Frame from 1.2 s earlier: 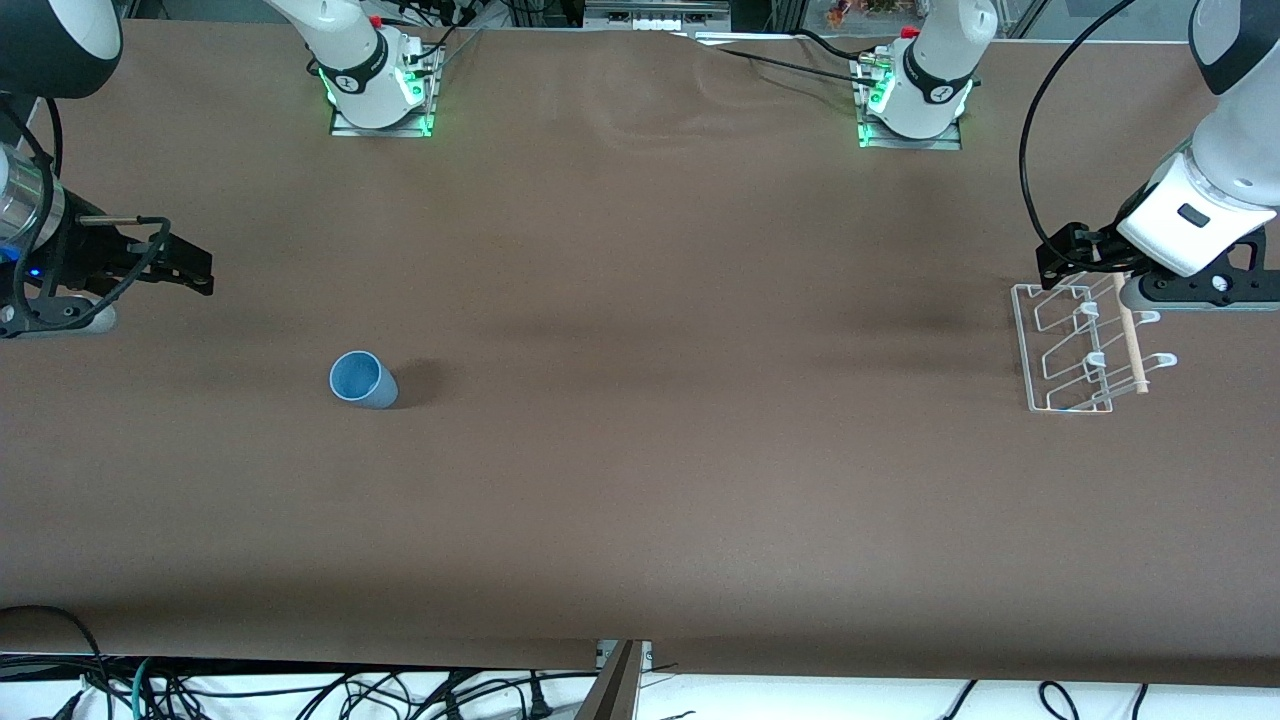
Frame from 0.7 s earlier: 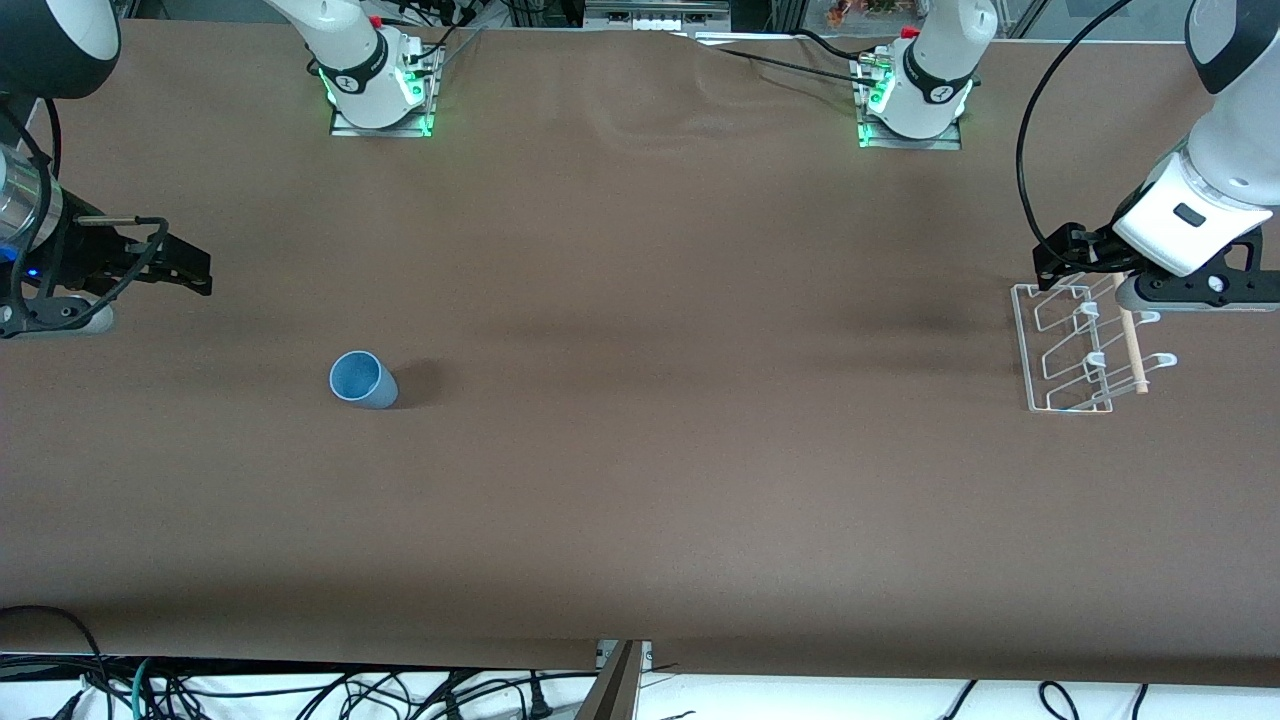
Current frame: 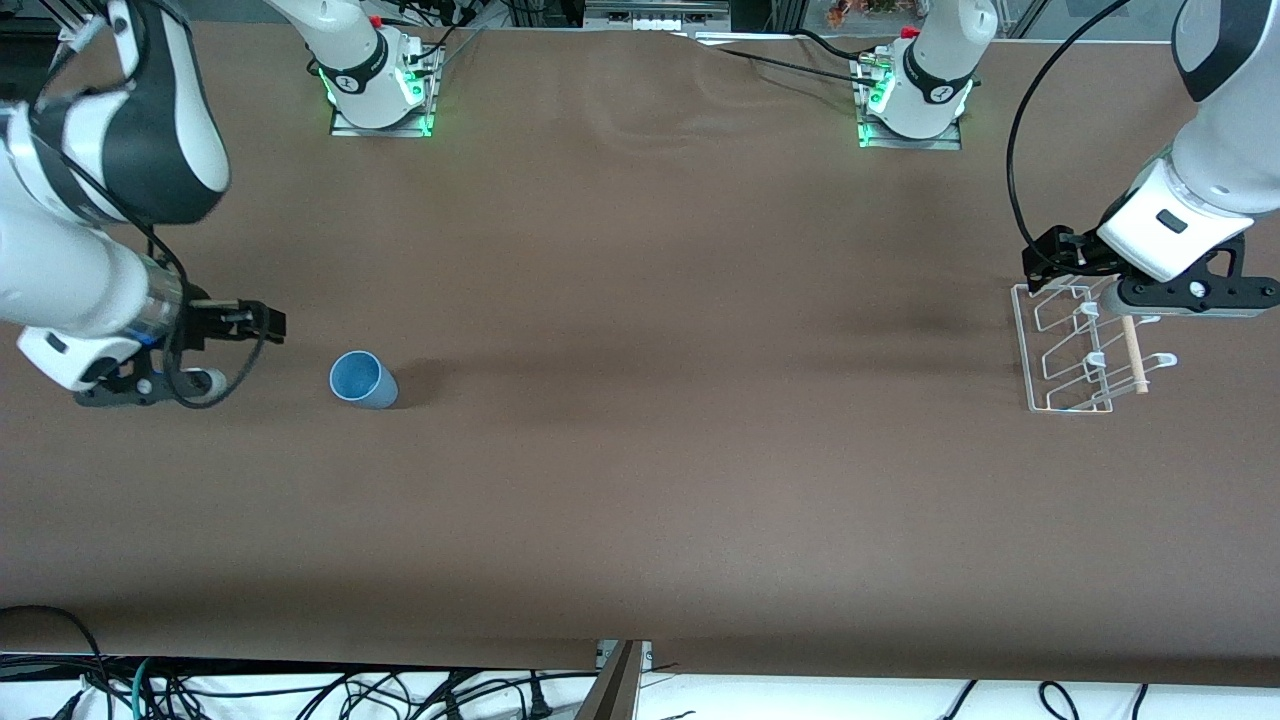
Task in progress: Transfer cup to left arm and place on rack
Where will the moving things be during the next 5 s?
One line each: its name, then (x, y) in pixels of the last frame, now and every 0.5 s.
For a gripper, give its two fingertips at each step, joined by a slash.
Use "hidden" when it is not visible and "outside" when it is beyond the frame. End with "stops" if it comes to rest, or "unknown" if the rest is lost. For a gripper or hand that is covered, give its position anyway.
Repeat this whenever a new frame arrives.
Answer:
blue plastic cup: (364, 380) (364, 380) (364, 380) (366, 379) (369, 377) (397, 385) (444, 395) (559, 385) (658, 373) (696, 356) (697, 359)
robot's left gripper: (1031, 283)/(1113, 285) (1021, 282)/(1102, 285) (1009, 303)/(1088, 307) (973, 301)/(1050, 301) (978, 299)/(1056, 303) (961, 275)/(1037, 282) (907, 259)/(968, 294) (842, 312)/(878, 367) (759, 326)/(778, 391) (707, 334)/(716, 400) (693, 345)/(696, 395)
robot's right gripper: (206, 343)/(277, 337) (261, 371)/(323, 365) (301, 378)/(357, 373) (308, 375)/(359, 371) (343, 375)/(350, 375) (350, 391)/(353, 391) (418, 393)/(421, 393) (552, 374)/(554, 376) (649, 355)/(651, 356) (684, 336)/(686, 338) (689, 335)/(692, 341)

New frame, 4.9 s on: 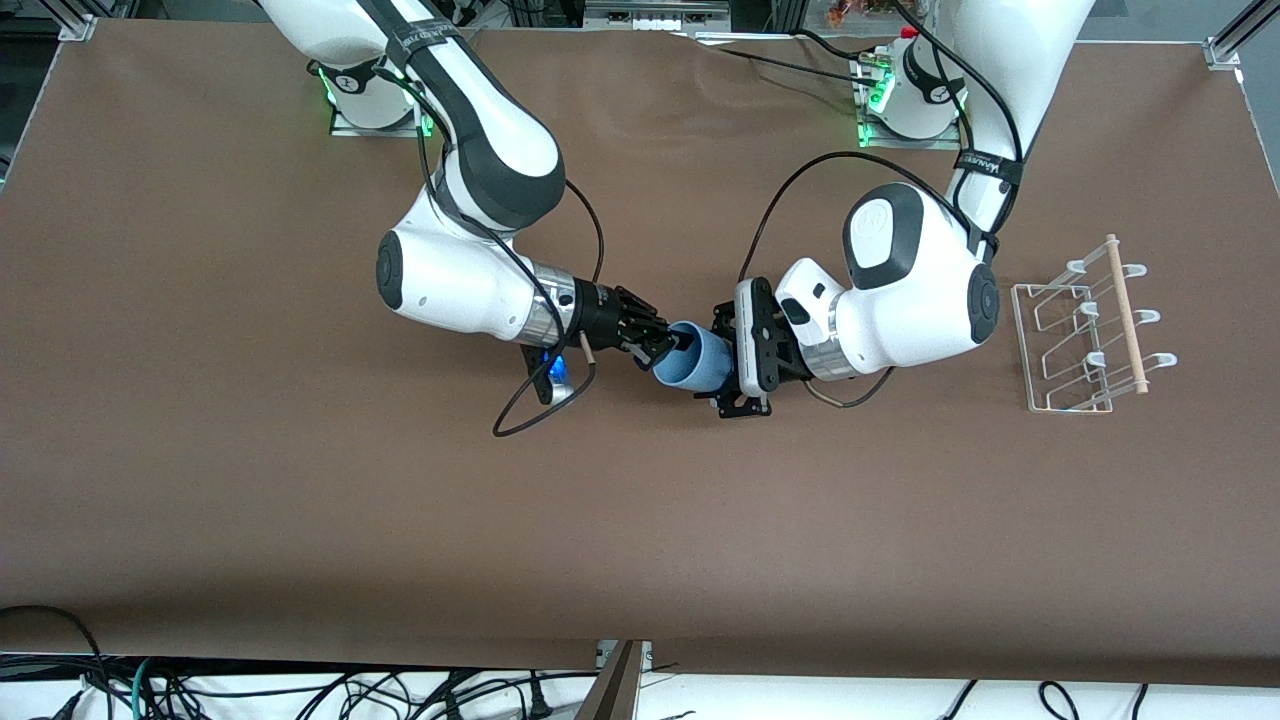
blue plastic cup: (698, 358) (700, 361) (736, 370) (805, 368) (912, 348) (1061, 317) (1110, 317) (1131, 322) (1119, 335) (1093, 355) (1068, 375)
robot's left gripper: (694, 344)/(697, 395) (693, 348)/(696, 398) (733, 358)/(737, 409) (815, 353)/(816, 402) (940, 326)/(942, 374) (1065, 295)/(1084, 342) (1135, 305)/(1155, 350) (1143, 309)/(1163, 349) (1128, 313)/(1147, 350) (1121, 318)/(1140, 357) (1128, 317)/(1155, 363)
robot's right gripper: (686, 339)/(688, 342) (685, 317)/(705, 348) (652, 327)/(677, 374) (527, 346)/(561, 387) (413, 359)/(466, 381) (273, 375)/(342, 380) (187, 320)/(265, 319) (139, 279)/(223, 281) (153, 276)/(234, 276) stops

